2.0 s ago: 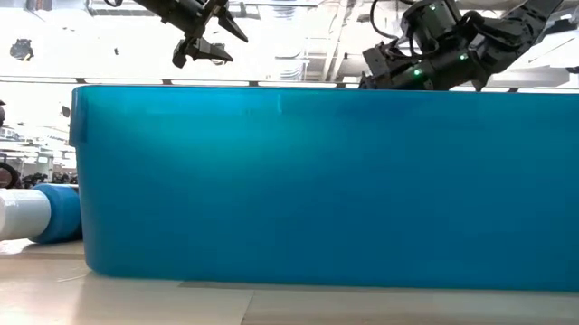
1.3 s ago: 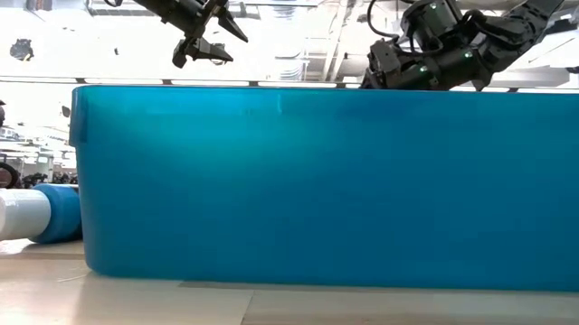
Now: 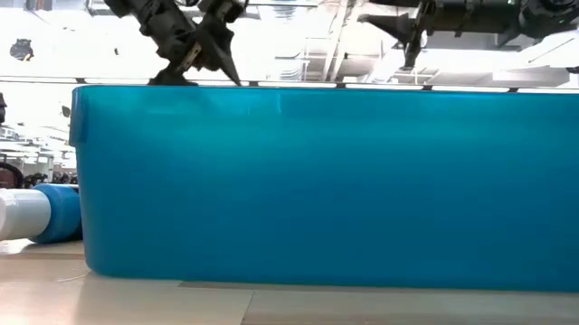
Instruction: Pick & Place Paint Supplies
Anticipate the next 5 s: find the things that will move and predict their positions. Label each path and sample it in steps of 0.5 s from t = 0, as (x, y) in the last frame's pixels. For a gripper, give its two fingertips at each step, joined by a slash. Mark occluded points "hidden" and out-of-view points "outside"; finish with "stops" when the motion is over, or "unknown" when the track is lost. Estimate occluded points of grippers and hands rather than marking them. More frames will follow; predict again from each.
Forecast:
blue paint bottle with white cap: (50, 214) (50, 214) (50, 214) (52, 213) (59, 207) (83, 176) hidden hidden (300, 26) (299, 25) (299, 19)
robot's left gripper: (216, 113)/(238, 86) (140, 143)/(177, 115) (107, 180)/(150, 156) (101, 217)/(145, 199) (107, 225)/(137, 214) (116, 207)/(140, 198) (177, 126)/(195, 116) (247, 69)/(255, 56) (283, 46)/(284, 33) (281, 45)/(282, 31) (282, 39)/(282, 25)
robot's right gripper: (367, 5)/(365, 23) outside/(372, 16) (374, 1)/(372, 18) (374, 1)/(372, 18) (374, 1)/(372, 18) (374, 1)/(372, 18) (374, 1)/(372, 18) (365, 2)/(364, 11) (334, 7)/(336, 9) (319, 2)/(322, 7) (311, 11)/(315, 12)

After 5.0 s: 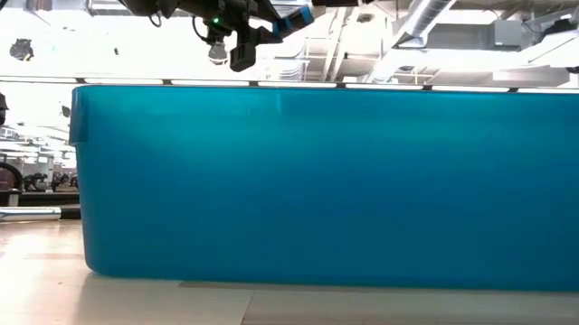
blue paint bottle with white cap: (299, 19) (297, 20) (296, 21) (303, 27) (317, 38) hidden hidden hidden hidden hidden hidden
robot's left gripper: (282, 39)/(282, 25) (282, 38)/(282, 24) (282, 39)/(282, 25) (279, 45)/(281, 24) (264, 35)/(270, 14) (231, 22)/(238, 4) (220, 34)/(230, 18) (221, 39)/(231, 23) stops
robot's right gripper: (311, 11)/(315, 12) (311, 19)/(315, 19) (311, 16)/(314, 17) (316, 23)/(320, 23) (329, 33)/(333, 35) (320, 48)/(323, 50) (311, 96)/(315, 99) (304, 112)/(308, 115) (310, 118)/(314, 121) (307, 139)/(310, 141) (314, 151)/(316, 153)

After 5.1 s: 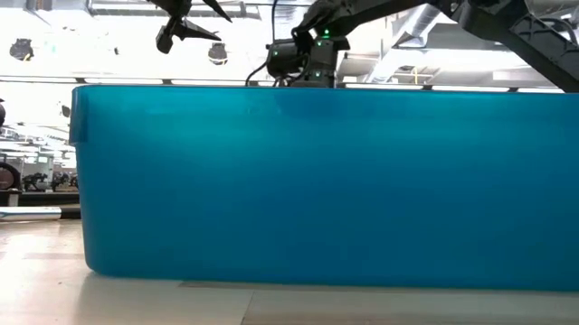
robot's right gripper: (312, 157)/(315, 159) (309, 160)/(312, 162) (309, 160)/(312, 162) (309, 160)/(311, 162) (307, 158)/(311, 160) (299, 118)/(304, 125) (317, 73)/(321, 83) (350, 34)/(354, 42) (392, 3)/(399, 10) (438, 88)/(457, 97) (445, 172)/(464, 175)

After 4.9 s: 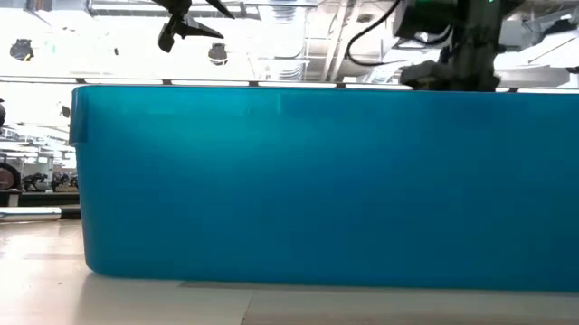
thin black paintbrush: hidden hidden hidden hidden hidden hidden hidden (425, 36) (423, 32) (409, 32) (384, 35)
robot's right gripper: (445, 160)/(465, 164) (450, 209)/(467, 211) (442, 225)/(460, 227) (448, 228)/(463, 229) (457, 229)/(460, 229) (472, 184)/(473, 184) (486, 110)/(486, 111) (474, 57)/(474, 59) (474, 56)/(473, 57) (464, 53)/(463, 55) (441, 46)/(440, 48)

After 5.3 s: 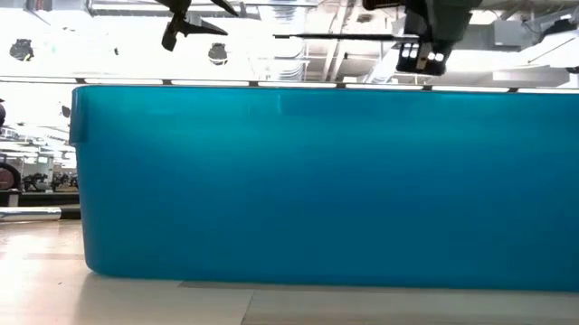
thin black paintbrush: (366, 37) (364, 49) (359, 71) (361, 55) (369, 60) hidden hidden hidden hidden hidden hidden
robot's left gripper: (229, 33)/(238, 15) (230, 32)/(239, 15) (229, 35)/(238, 18) (229, 36)/(238, 19) (229, 36)/(238, 19) (229, 36)/(238, 19) (225, 39)/(235, 23) stops
robot's right gripper: (443, 58)/(442, 61) (469, 75)/(468, 78) (464, 89)/(462, 92) (483, 82)/(481, 86) (491, 88)/(489, 92) (448, 114)/(447, 117) (405, 129)/(404, 131) (385, 138)/(385, 140) (380, 139)/(379, 141) (381, 145)/(381, 146) (383, 148)/(382, 150)

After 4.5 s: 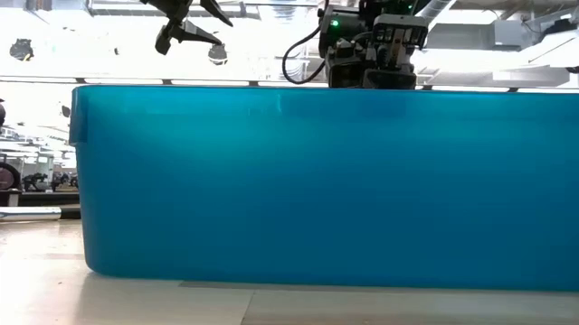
robot's left gripper: (223, 42)/(233, 26) (223, 42)/(233, 26) (222, 42)/(233, 26) (223, 41)/(233, 26) (222, 42)/(232, 28) (214, 45)/(225, 34) (195, 108)/(209, 104) (154, 155)/(168, 157) (118, 188)/(134, 191) (123, 194)/(138, 197) (124, 195)/(134, 197)
robot's right gripper: (381, 145)/(381, 146) (383, 148)/(382, 150) (379, 146)/(379, 151) (377, 141)/(376, 154) (380, 139)/(379, 155) (392, 103)/(389, 121) (396, 59)/(392, 79) (401, 55)/(397, 75) stops

